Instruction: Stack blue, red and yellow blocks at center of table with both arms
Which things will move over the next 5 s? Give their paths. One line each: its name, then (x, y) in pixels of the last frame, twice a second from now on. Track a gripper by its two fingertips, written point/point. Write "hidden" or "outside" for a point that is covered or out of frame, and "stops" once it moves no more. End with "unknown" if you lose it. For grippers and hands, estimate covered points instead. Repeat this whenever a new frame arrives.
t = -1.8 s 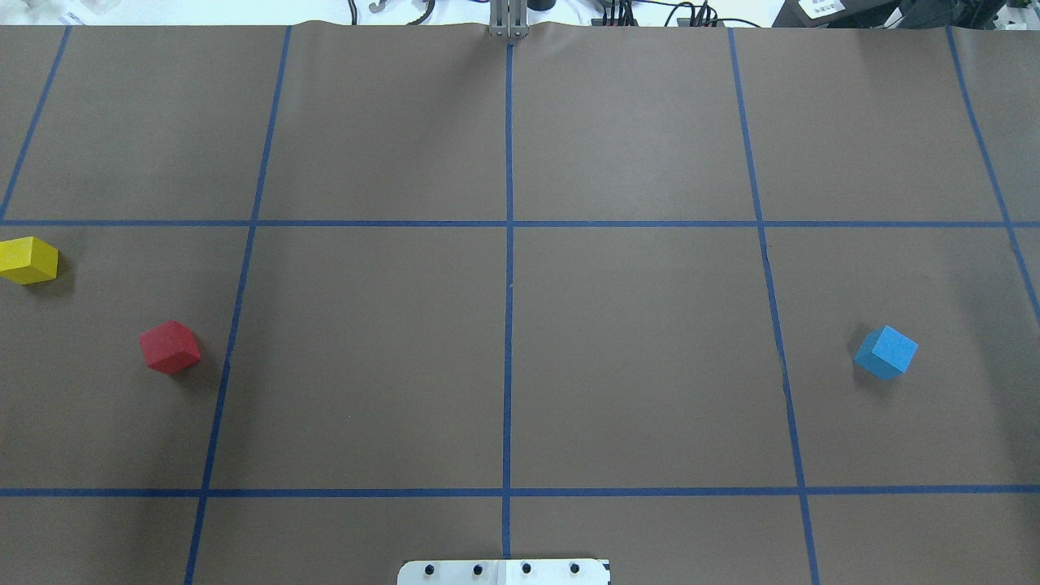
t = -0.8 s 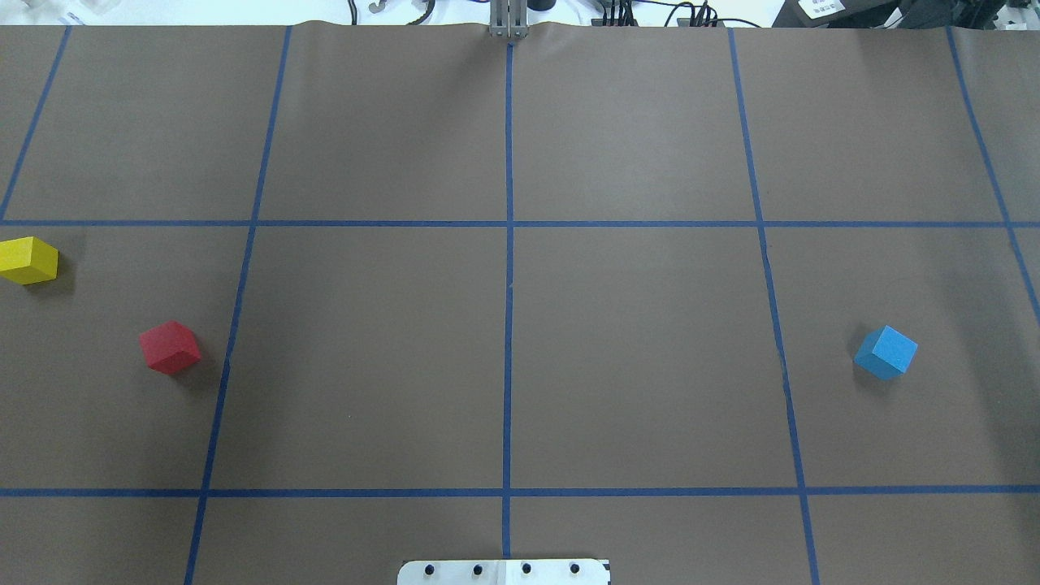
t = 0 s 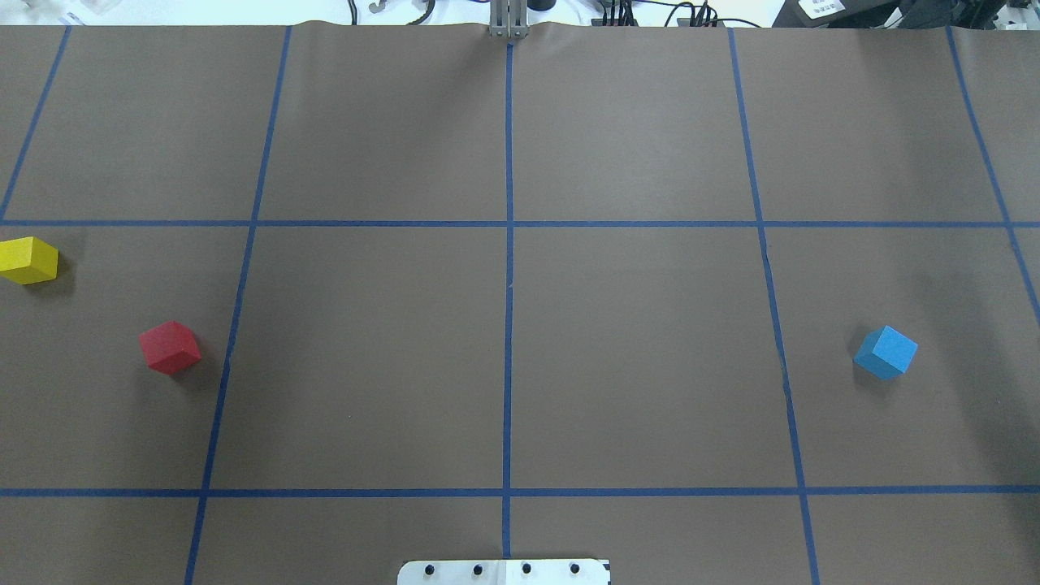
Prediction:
blue block: (886, 353) (886, 353) (886, 353) (886, 353) (886, 353) (884, 353) (857, 340) (748, 301) hidden hidden hidden
robot's right gripper: outside (993, 238)/outside (895, 292)/(961, 320) (874, 318)/(937, 349) (867, 337)/(928, 368) (865, 344)/(911, 368) (846, 338)/(883, 352) (733, 301)/(769, 303) (598, 261)/(634, 261) (517, 245)/(551, 246) (501, 248)/(535, 249)

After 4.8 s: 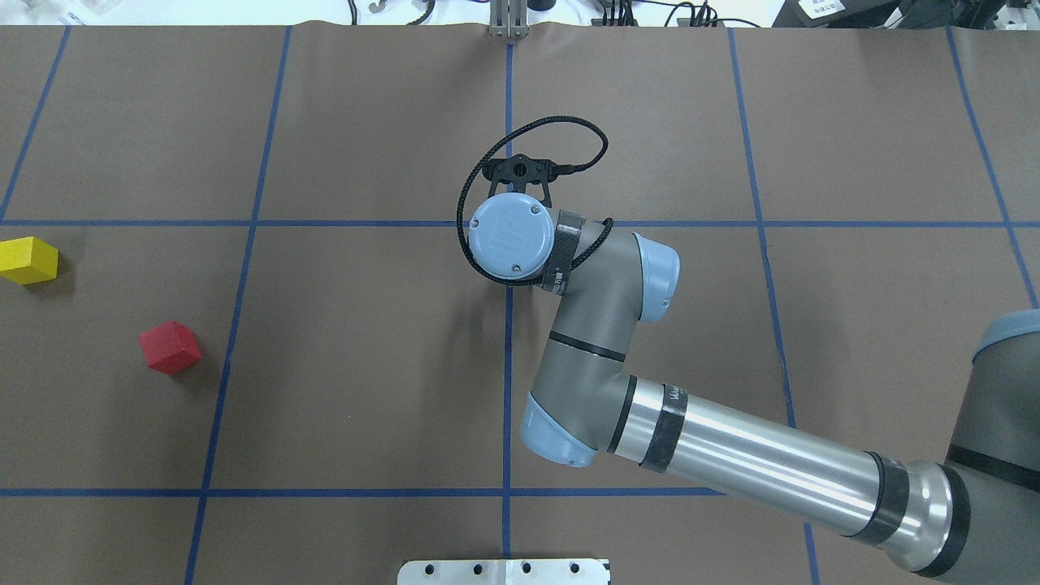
robot's left gripper: outside outside outside outside outside outside (23, 234)/(65, 275) (107, 292)/(141, 339) (154, 322)/(183, 369) (167, 330)/(193, 374) (189, 338)/(204, 365)
robot's right gripper: (506, 248)/(541, 248) (496, 250)/(530, 251) (480, 260)/(535, 262) (476, 218)/(538, 223) (596, 119)/(664, 122) (818, 79)/(886, 65) (1034, 121)/outside outside outside stops

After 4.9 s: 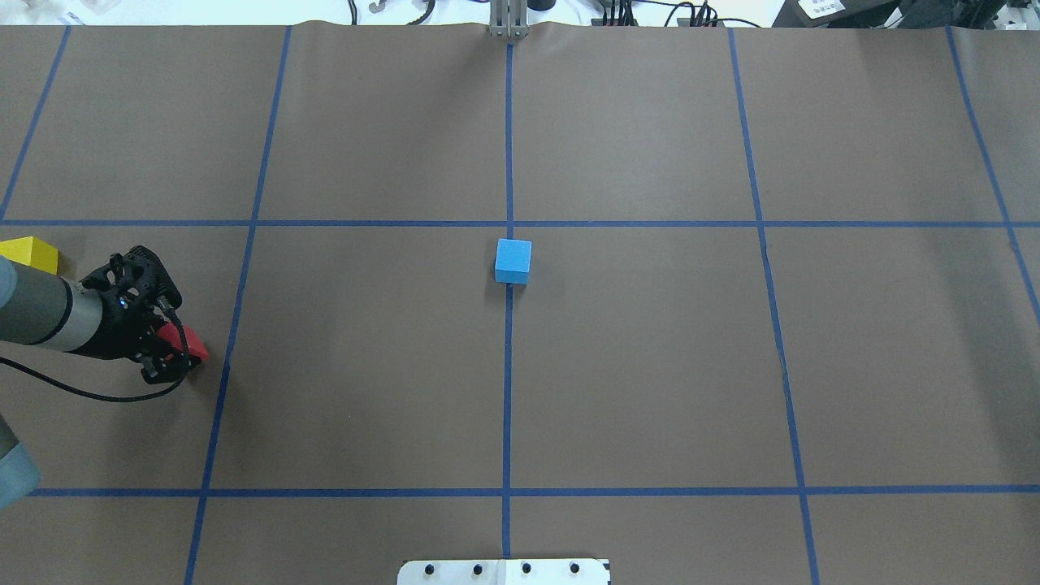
red block: (179, 346) (223, 329) (341, 276) (452, 253) (513, 242) stops
robot's left gripper: (186, 338)/(201, 365) (219, 324)/(241, 347) (334, 268)/(367, 280) (477, 243)/(513, 249) (503, 236)/(539, 242) (501, 241)/(536, 247) (503, 247)/(537, 252) (501, 244)/(536, 250) (499, 245)/(533, 251) (499, 246)/(534, 252) (495, 242)/(545, 251)

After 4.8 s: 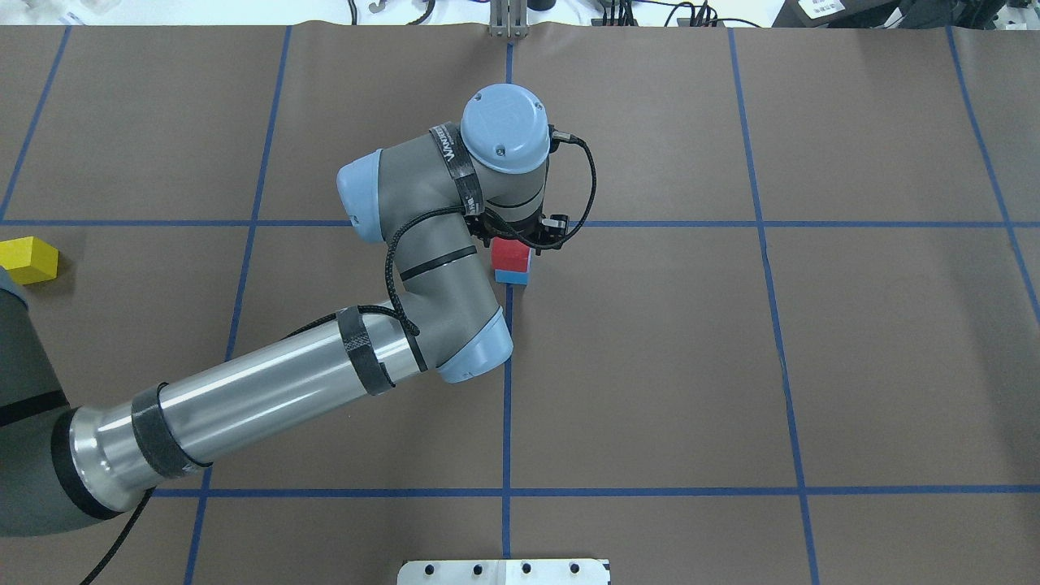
yellow block: (28, 260) (28, 260) (28, 260) (28, 260) (28, 260) (28, 260) (28, 260) (28, 260) (28, 260) (29, 261) (50, 246)
robot's left gripper: (496, 245)/(540, 252) (493, 229)/(553, 240) (367, 193)/(427, 215) (106, 147)/(145, 193) (26, 184)/(45, 236) (2, 205)/(7, 258) outside (2, 223)/(4, 275) (20, 230)/(22, 281) (32, 247)/(33, 291) (52, 245)/(54, 274)

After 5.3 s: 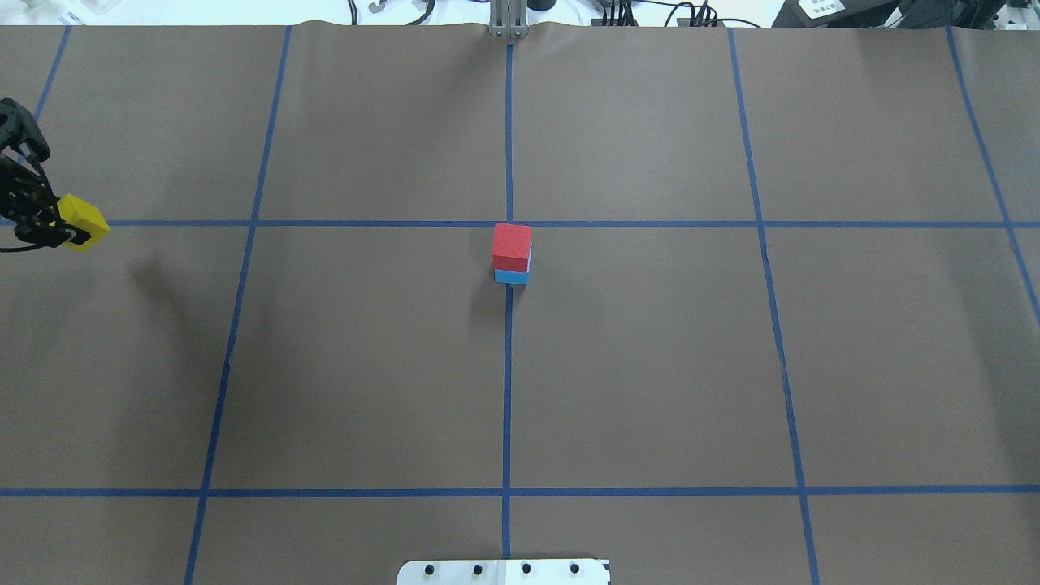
yellow block: (80, 223) (208, 185) (354, 200) (475, 236) (508, 252) (510, 247) (506, 237) stops
robot's left gripper: (81, 219)/(92, 243) (201, 183)/(226, 195) (345, 193)/(379, 202) (465, 238)/(504, 243) (496, 256)/(534, 261) (499, 249)/(536, 255) (494, 238)/(531, 243) (495, 234)/(532, 238) (499, 235)/(536, 239) (496, 235)/(533, 240) (486, 230)/(549, 240)

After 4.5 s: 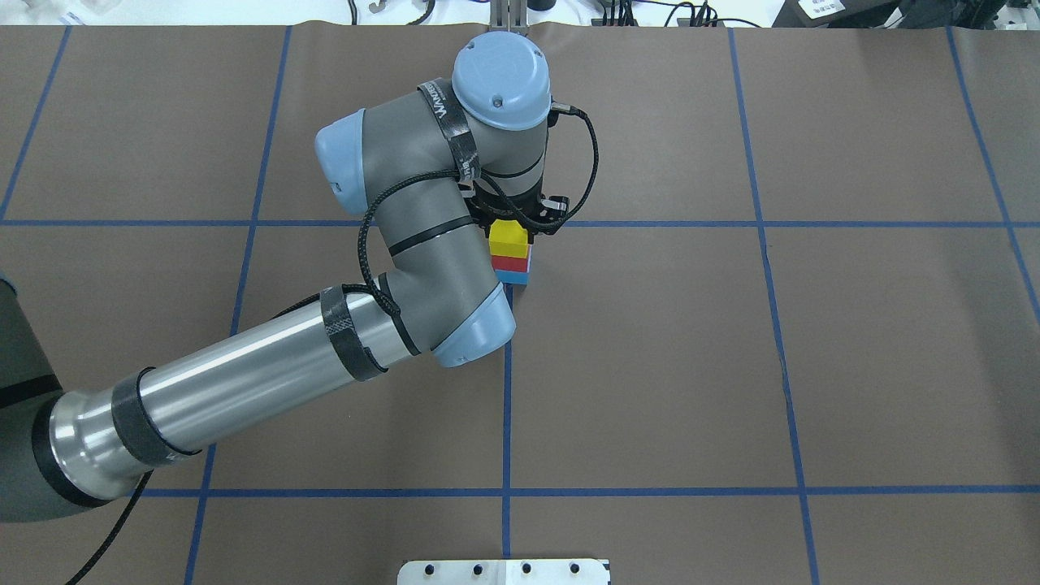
robot's left gripper: (496, 235)/(533, 240) (486, 230)/(549, 240) (472, 202)/(537, 215) (298, 149)/(359, 175) (10, 125)/(60, 161) outside outside outside outside outside outside

